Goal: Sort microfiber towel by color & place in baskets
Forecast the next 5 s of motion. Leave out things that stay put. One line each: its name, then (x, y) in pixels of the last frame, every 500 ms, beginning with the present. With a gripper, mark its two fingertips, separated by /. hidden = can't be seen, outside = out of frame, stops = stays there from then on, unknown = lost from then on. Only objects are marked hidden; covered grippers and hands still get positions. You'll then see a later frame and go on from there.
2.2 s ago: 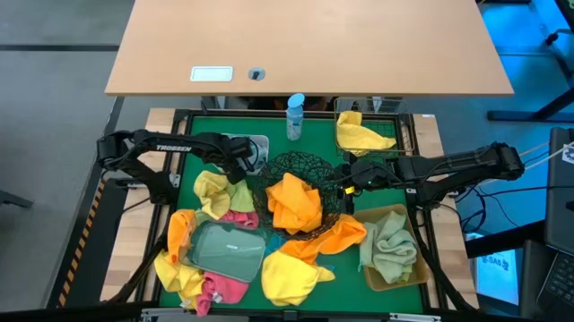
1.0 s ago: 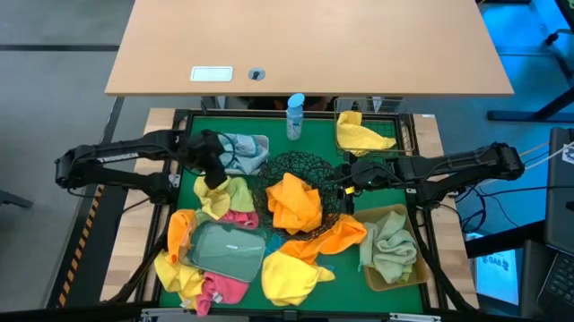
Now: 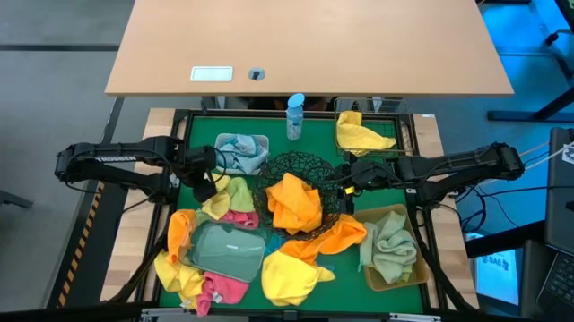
yellow towel: (212, 193) (212, 193) (213, 194) (213, 195) (213, 196) (214, 196) (215, 196) (221, 195) (247, 176) (274, 168) (293, 179)
robot's left gripper: (205, 188)/(208, 192) (200, 178)/(205, 182) (206, 189)/(210, 193) (214, 191)/(218, 194) (216, 191)/(220, 193) (217, 192)/(221, 194) (216, 191)/(220, 195) (223, 190)/(223, 190) (245, 158)/(245, 158) (273, 148)/(273, 148) (301, 168)/(301, 168)
robot's right gripper: (323, 190)/(325, 179) (323, 190)/(325, 179) (324, 191)/(325, 180) (324, 191)/(325, 180) (324, 191)/(325, 180) (324, 191)/(326, 180) (324, 191)/(326, 180) (324, 191)/(325, 180) (310, 182)/(311, 170) (308, 169)/(310, 155) (304, 171)/(306, 157)

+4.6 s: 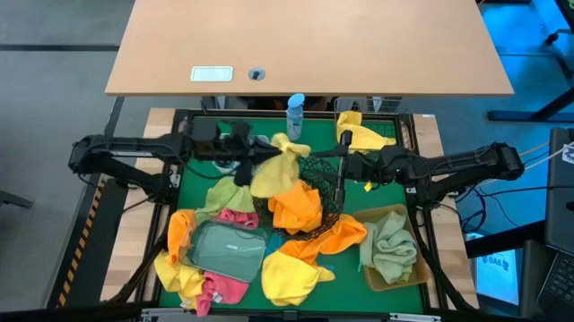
yellow towel: (279, 167) (297, 182) (299, 182) (310, 171) (344, 140) (367, 131) (375, 132) stops
robot's left gripper: (281, 152)/(281, 152) (301, 171)/(301, 171) (301, 173)/(301, 174) (300, 174)/(299, 180) (296, 179)/(296, 184) (295, 179)/(295, 185) (291, 185)/(291, 191) (249, 203)/(249, 208) (240, 198)/(241, 203) stops
robot's right gripper: (308, 168)/(310, 154) (304, 172)/(306, 158) (305, 170)/(305, 169) (313, 157)/(313, 157) (349, 120)/(350, 119) (374, 110)/(374, 109) (378, 117)/(379, 116) (374, 121)/(384, 111) stops

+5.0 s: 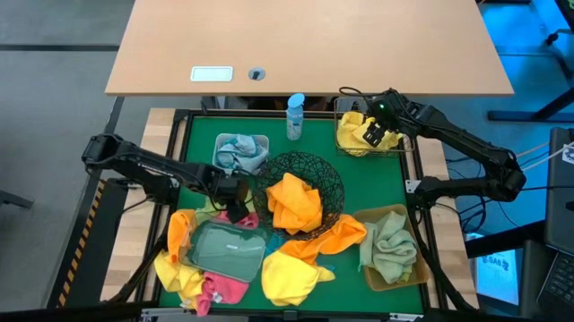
lime green towel: (230, 199) (230, 199) (230, 199) (234, 193) (251, 179) (267, 174) (269, 174) (269, 174) (272, 175) (284, 187) (315, 204)
robot's left gripper: (239, 200)/(241, 205) (241, 202)/(243, 206) (242, 204)/(242, 204) (249, 189)/(249, 189) (260, 165)/(260, 165) (274, 166)/(274, 166) (279, 168)/(279, 168) (279, 168)/(279, 168) (278, 167)/(279, 169) (274, 169)/(276, 173) (274, 169)/(275, 174)
robot's right gripper: (371, 125)/(382, 113) (371, 125)/(381, 114) (368, 126)/(378, 114) (346, 133)/(351, 122) (329, 147)/(330, 133) (304, 168)/(301, 151) (288, 179)/(287, 163) (282, 176)/(281, 166) (284, 170)/(284, 170) (300, 187)/(300, 187) (339, 197)/(339, 197)

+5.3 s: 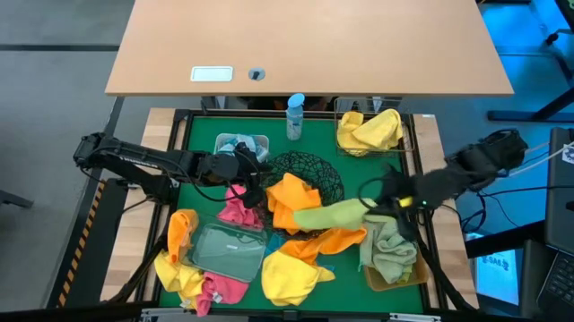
lime green towel: (337, 215) (371, 230) (405, 246) (403, 248) (392, 255) (393, 253) (393, 250) (394, 248) stops
robot's right gripper: (363, 212)/(363, 212) (398, 223)/(398, 223) (432, 240)/(432, 240) (448, 250)/(448, 250) (415, 242)/(415, 242) (376, 248)/(376, 248) (379, 236)/(379, 235) (378, 235)/(379, 234) (381, 235)/(386, 230) (379, 237)/(382, 231) (371, 231)/(374, 224)

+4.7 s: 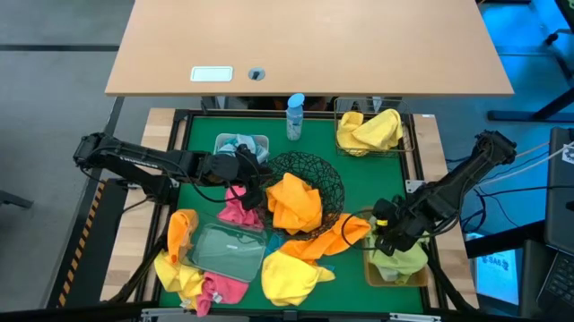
orange towel: (328, 240) (328, 240) (328, 240) (328, 240) (329, 240) (331, 241) (335, 229) (333, 175) (306, 173) (298, 189) (298, 193)
robot's left gripper: (274, 173)/(275, 177) (274, 172)/(275, 177) (274, 172)/(275, 177) (274, 172)/(275, 177) (274, 172)/(275, 177) (274, 172)/(275, 177) (274, 172)/(275, 177) (274, 172)/(275, 177) (274, 172)/(275, 177) (274, 172)/(275, 177) (266, 191)/(267, 195)
robot's right gripper: (372, 233)/(376, 226) (367, 225)/(370, 217) (361, 228)/(363, 220) (358, 227)/(360, 219) (360, 229)/(361, 222) (360, 223)/(360, 223) (352, 190)/(352, 190) (337, 139)/(337, 139) (321, 134)/(321, 134) (301, 181)/(301, 181) (301, 199)/(301, 199)

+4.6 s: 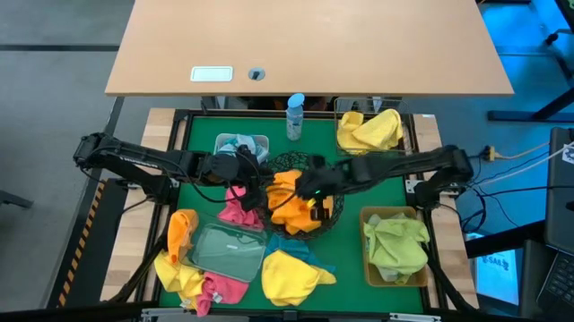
pink towel: (240, 210) (240, 210) (240, 210) (240, 210) (240, 213) (240, 215) (241, 212) (241, 201) (242, 190) (236, 215) (227, 243)
robot's left gripper: (274, 174)/(275, 179) (263, 193)/(263, 198) (244, 193)/(247, 202) (234, 196)/(239, 205) (233, 198)/(238, 207) (235, 200)/(237, 205) (236, 201)/(236, 201) (246, 192)/(246, 192) (242, 178)/(242, 178) (224, 199)/(224, 199) (213, 233)/(213, 233)
robot's right gripper: (301, 190)/(301, 189) (301, 199)/(301, 199) (301, 203)/(300, 195) (302, 200)/(300, 188) (300, 193)/(299, 180) (308, 208)/(306, 194) (314, 231)/(311, 217) (317, 238)/(314, 223) (316, 240)/(313, 226) (315, 245)/(313, 232) (317, 246)/(314, 233)

